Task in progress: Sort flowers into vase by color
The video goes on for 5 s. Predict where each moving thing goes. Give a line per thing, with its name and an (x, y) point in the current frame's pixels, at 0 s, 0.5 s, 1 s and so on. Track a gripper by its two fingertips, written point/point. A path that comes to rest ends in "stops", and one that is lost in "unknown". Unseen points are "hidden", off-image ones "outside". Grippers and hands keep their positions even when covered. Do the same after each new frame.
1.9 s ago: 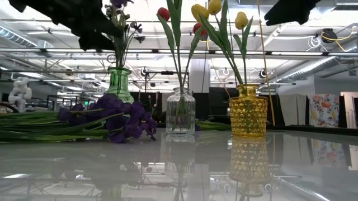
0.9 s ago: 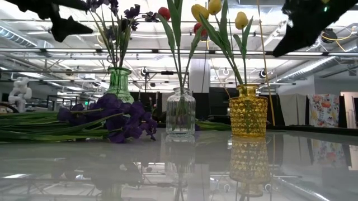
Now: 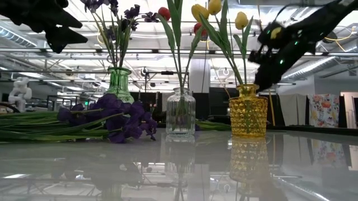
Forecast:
purple flower bunch: (224, 125) (224, 125) (225, 125) (224, 110) (224, 59) (227, 4) hidden hidden hidden hidden hidden
robot's left gripper: (87, 41)/(81, 27) (91, 41)/(85, 27) (89, 43)/(83, 30) (89, 43)/(83, 31) (94, 39)/(94, 29) outside outside outside outside outside outside
robot's right gripper: (245, 93)/(246, 93) (245, 118)/(244, 118) (249, 129)/(249, 128) (249, 128)/(249, 128) (241, 69)/(241, 69) outside outside outside outside outside outside

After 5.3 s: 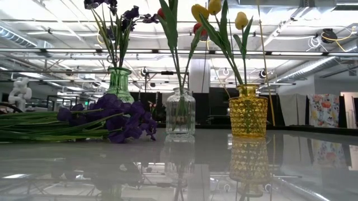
purple flower bunch: hidden hidden hidden (121, 3) (123, 10) (126, 19) (128, 30) (131, 43) (132, 51) stops
robot's left gripper: outside outside outside outside outside (143, 3)/(143, 2) (144, 14)/(145, 11) (140, 26)/(142, 18) (122, 13)/outside outside outside

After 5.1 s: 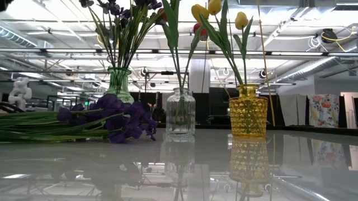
purple flower bunch: (78, 126) (78, 126) (78, 126) (79, 125) (83, 124) (109, 11) hidden hidden hidden hidden hidden
purple flower bunch: (70, 117) (70, 117) (70, 117) (71, 117) (75, 116) (101, 4) hidden hidden hidden hidden hidden
robot's left gripper: outside (36, 48)/outside (42, 112)/outside (13, 140)/outside (13, 140)/(5, 140) outside outside outside outside outside outside

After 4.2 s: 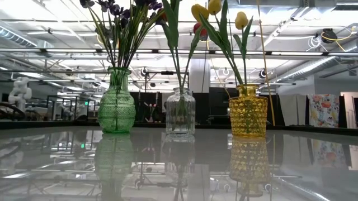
purple flower bunch: hidden hidden hidden hidden hidden hidden (108, 2) (109, 6) (111, 16) (112, 28) (114, 39)
robot's left gripper: outside outside outside outside outside outside outside outside outside outside (123, 2)/outside

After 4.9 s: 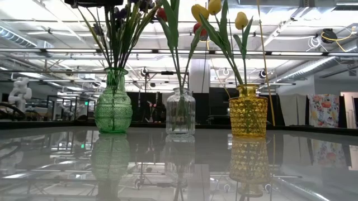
robot's left gripper: (124, 1)/outside outside outside outside outside outside outside outside outside outside outside

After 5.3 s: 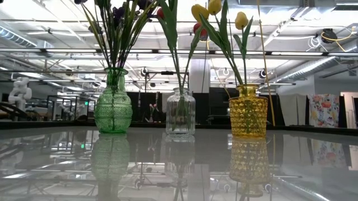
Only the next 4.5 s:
purple flower bunch: (111, 8) (112, 16) (113, 23) (114, 30) (115, 35) (116, 38) (117, 40) (117, 42) (116, 44) (116, 45)
robot's left gripper: outside outside outside (109, 5)/(109, 4) (107, 15)/(107, 15) (107, 16)/(108, 15) (110, 3)/(111, 1) (110, 17)/(111, 16) outside outside

